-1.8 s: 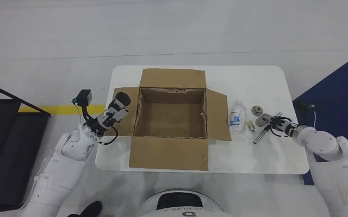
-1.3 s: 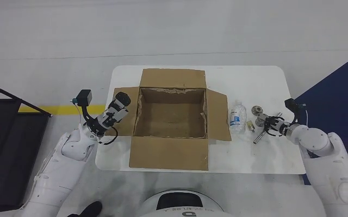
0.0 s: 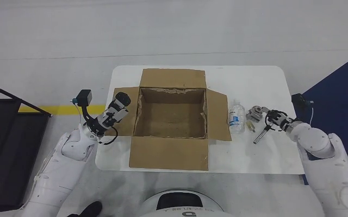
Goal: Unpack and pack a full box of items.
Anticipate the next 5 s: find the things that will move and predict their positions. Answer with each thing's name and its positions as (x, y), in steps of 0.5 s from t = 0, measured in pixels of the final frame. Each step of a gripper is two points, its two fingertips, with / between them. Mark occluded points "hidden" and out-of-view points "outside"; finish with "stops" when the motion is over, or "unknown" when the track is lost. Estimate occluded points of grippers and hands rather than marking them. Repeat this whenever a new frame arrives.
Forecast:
silver metal cylinder: (254, 116) (253, 120) (252, 122) (254, 122) (260, 116) (254, 108) (231, 102) (222, 100) (178, 115) hidden hidden
robot's left gripper: (126, 94)/(126, 111) (126, 94)/(126, 111) (126, 94)/(126, 111) (126, 94)/(126, 111) (126, 94)/(126, 111) (126, 94)/(126, 111) (126, 94)/(126, 111) (89, 92)/(94, 100) (80, 93)/(86, 99) stops
robot's right gripper: (261, 106)/(271, 114) (246, 110)/(270, 120) (243, 113)/(268, 121) (247, 114)/(260, 118) (255, 108)/(266, 114) (261, 104)/(268, 110) (233, 93)/(237, 94) (221, 99)/(225, 97) (172, 118)/(183, 107) (169, 110)/(184, 105) (163, 106)/(190, 101)

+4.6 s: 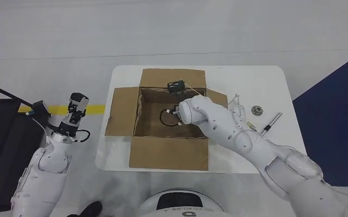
round metal flange: (257, 111) (257, 111) (257, 111) (257, 111) hidden hidden hidden hidden (245, 99) (230, 95) (180, 99)
robot's right gripper: (169, 111)/(188, 106) (169, 98)/(182, 96) (205, 99)/(232, 106) (243, 95)/(266, 114) (254, 100)/(266, 111) (254, 101)/(263, 109) (255, 104)/(260, 109) (262, 104)/(264, 106) (248, 95)/(250, 97) (237, 93)/(239, 95) (177, 100)/(181, 98)

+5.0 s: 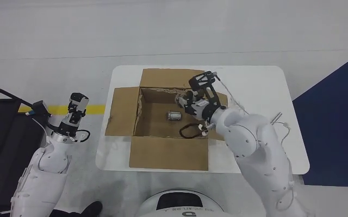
round metal flange: (180, 99) hidden hidden hidden hidden (186, 111) stops
robot's right gripper: (179, 99)/(183, 97) (173, 107)/(176, 105) (180, 106)/(183, 104) (180, 104)/(190, 99) (197, 93)/(213, 91) (252, 111)/(267, 119) (254, 119)/(268, 127) (259, 121)/(273, 130) (261, 123)/(270, 129) (259, 122)/(266, 127) (264, 124)/(264, 124)

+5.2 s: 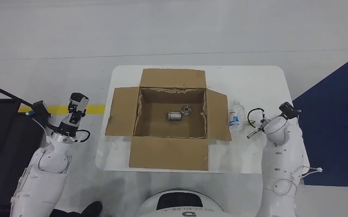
small brass fitting: (251, 123) (247, 122) (246, 120) hidden hidden (245, 118) (245, 117) (249, 118) stops
metal rod with black band: (263, 125) (257, 119) (253, 117) (253, 117) (253, 116) (254, 116) (257, 119) (263, 117) stops
robot's right gripper: (265, 123)/(266, 124) (266, 119)/(266, 119) (255, 110)/(262, 115) (249, 111)/(258, 116) (249, 114)/(254, 117) (254, 112)/(255, 113) (256, 117)/(257, 118) (262, 114)/(263, 115) (259, 113)/(260, 114) (261, 116)/(262, 117) (257, 107)/(277, 126)

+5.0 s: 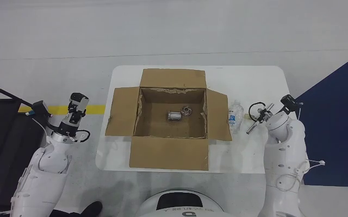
robot's right gripper: (257, 107)/(277, 126) (250, 105)/(276, 121) (249, 109)/(265, 116) (242, 109)/(260, 115) (240, 110)/(257, 115) (241, 110)/(256, 114) (248, 112)/(249, 112) (254, 109)/(255, 109) (248, 99)/(271, 114) (247, 75)/(267, 91) (254, 85)/(271, 98)

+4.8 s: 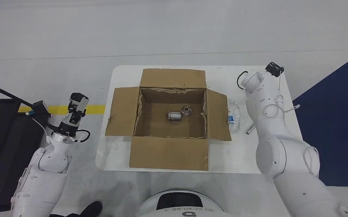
small brass fitting: hidden hidden hidden (258, 83) (257, 81) (237, 82) (197, 101) (189, 107) (189, 124) (190, 128) (191, 124)
robot's right gripper: (253, 82)/(271, 95) (256, 90)/(268, 99) (259, 95)/(260, 97) (258, 82)/(259, 83) (257, 76)/(259, 77) (234, 74)/(235, 75) (191, 108)/(192, 106) (184, 108)/(192, 101) (206, 94)/(232, 82) (254, 104)/(273, 108) (255, 115)/(267, 118)

